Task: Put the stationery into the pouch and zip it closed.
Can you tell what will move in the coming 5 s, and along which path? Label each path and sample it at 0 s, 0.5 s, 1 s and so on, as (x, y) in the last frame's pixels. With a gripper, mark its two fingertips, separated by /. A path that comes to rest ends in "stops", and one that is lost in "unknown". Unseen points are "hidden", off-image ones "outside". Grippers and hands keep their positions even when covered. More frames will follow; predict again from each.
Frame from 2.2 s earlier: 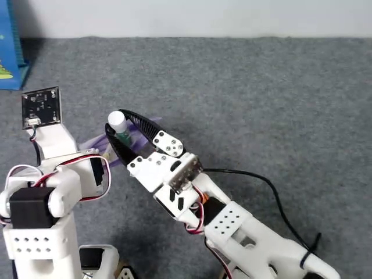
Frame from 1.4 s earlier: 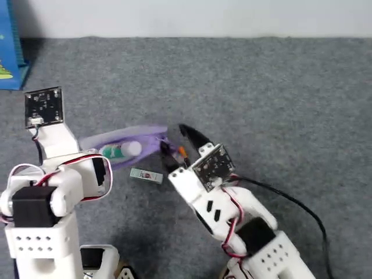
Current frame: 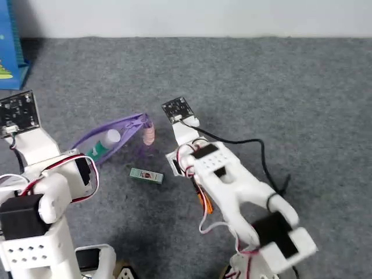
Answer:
orange and black marker: (196, 180) (198, 185) (210, 193) (196, 194) (161, 166) (139, 140) (127, 126) (127, 121) (128, 114) (117, 115) (111, 119)
right gripper: (184, 167)/(199, 159) (187, 169)/(195, 165) (196, 172)/(203, 168) (177, 176)/(186, 169) (141, 150)/(152, 141) (126, 125)/(138, 116) (121, 115)/(137, 105) (118, 105)/(131, 95) (115, 96)/(127, 87) (100, 99)/(110, 89) (91, 104)/(100, 95)

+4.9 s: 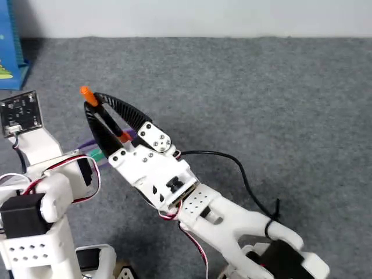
purple mesh zipper pouch: (110, 148) (110, 145) (113, 145) (109, 143) (98, 136) stops
orange and black marker: (108, 118) (120, 124) (102, 152) (101, 148) (98, 138) (100, 137) stops
mint green eraser: hidden (146, 176) (146, 176) (146, 176) (146, 176) (146, 175) (145, 173) (144, 170) (143, 168) hidden hidden
left gripper: (80, 163)/(83, 164) (81, 162)/(85, 163) (81, 162)/(84, 163) (78, 160)/(82, 161) (70, 157)/(73, 158) stops
right gripper: (86, 103)/(95, 94) (110, 110)/(120, 102) (120, 117)/(155, 89) (154, 143)/(189, 124) (158, 169)/(177, 159) (146, 181)/(162, 168) (144, 179)/(157, 167) (143, 177)/(153, 166) (143, 176)/(152, 166) (154, 179)/(162, 170) (164, 182)/(173, 174)

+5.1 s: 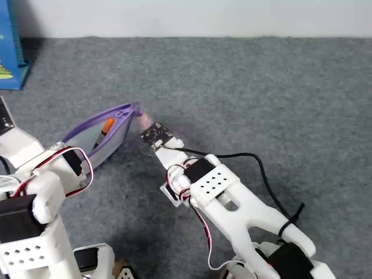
mint green eraser: hidden hidden hidden (167, 177) (139, 150) (107, 119) (102, 120) (107, 127) (109, 130) (103, 135) (102, 135)
right gripper: (166, 183)/(176, 174) (168, 185)/(176, 177) (169, 185)/(177, 176) (158, 181)/(170, 170) (128, 154)/(143, 141) (95, 121)/(112, 107) (91, 123)/(109, 112) (100, 127)/(117, 115) (109, 127)/(125, 114) (121, 126)/(138, 114) (135, 129)/(160, 114)

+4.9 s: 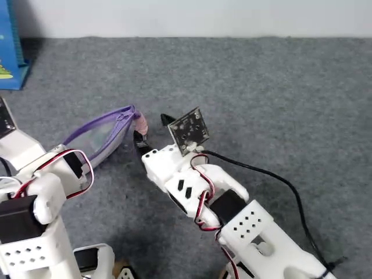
purple mesh zipper pouch: (98, 139) (98, 138) (100, 138) (102, 137) (117, 137) (183, 142) (212, 157) (214, 163) (227, 157) (226, 158) (231, 157)
cream patterned pen: hidden hidden hidden hidden hidden (181, 148) (226, 156) (221, 162) (226, 155) stops
left gripper: (70, 159)/(74, 160) (70, 159)/(74, 160) (73, 154)/(77, 156) (76, 150)/(79, 152) (96, 143)/(100, 144) (188, 123)/(191, 126) (233, 144)/(235, 147) (148, 117)/(188, 137) (119, 129)/(181, 185) (170, 141)/(212, 188) (192, 152)/(212, 174)
right gripper: (135, 131)/(162, 115) (134, 121)/(153, 112) (143, 133)/(159, 124) (152, 144)/(166, 136) (162, 161)/(175, 153) (177, 202)/(191, 193) (191, 188)/(206, 183) (202, 186)/(217, 181) (217, 177)/(233, 173) (217, 178)/(234, 174) (225, 178)/(241, 174)

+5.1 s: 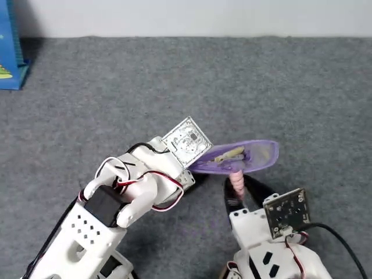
purple mesh zipper pouch: (232, 157) (238, 154) (240, 151) (237, 151) (228, 155) (212, 165) (193, 164) (177, 159) (162, 153) (151, 148) (134, 146)
green and white glue stick: hidden hidden hidden hidden hidden hidden hidden hidden (148, 191) (146, 189) (135, 179)
orange and black marker: hidden hidden hidden hidden hidden hidden hidden hidden (147, 181) (145, 179) (132, 168)
white pen: hidden hidden hidden hidden hidden hidden hidden hidden (164, 179) (161, 177) (147, 164)
cream patterned pen: (229, 155) hidden hidden (235, 152) hidden hidden hidden hidden (162, 171) (159, 169) (144, 161)
left gripper: (196, 154)/(212, 171) (206, 166)/(219, 185) (208, 159)/(225, 185) (208, 156)/(218, 167) (203, 168)/(208, 174) (186, 179)/(190, 184) (164, 181)/(169, 186) (130, 162)/(156, 169) (93, 138)/(145, 147) (75, 130)/(133, 137) (75, 134)/(130, 137)
right gripper: (227, 178)/(242, 174) (237, 174)/(252, 172) (237, 174)/(252, 172) (237, 174)/(252, 172) (244, 169)/(257, 164) (279, 146)/(290, 144) (309, 145)/(316, 146) (285, 155)/(298, 152) (249, 165)/(271, 157) (209, 180)/(233, 165) (188, 188)/(223, 164)

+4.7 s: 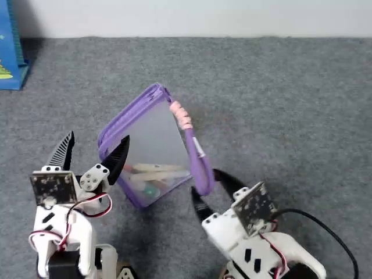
purple mesh zipper pouch: (148, 146) (125, 145) stops
green and white glue stick: (145, 188) (129, 174) stops
orange and black marker: (144, 177) (125, 162) stops
white pen: (160, 176) (138, 156) stops
cream patterned pen: (158, 168) (134, 156) stops
left gripper: (73, 131)/(129, 135) (77, 136)/(130, 138) (84, 148)/(111, 147) (93, 159)/(103, 158) (106, 171)/(112, 171) (112, 178)/(117, 178) stops
right gripper: (193, 187)/(214, 169) (184, 189)/(228, 160) (206, 174)/(226, 162) (222, 171)/(227, 170) (228, 189)/(234, 188) (231, 201)/(236, 200) stops

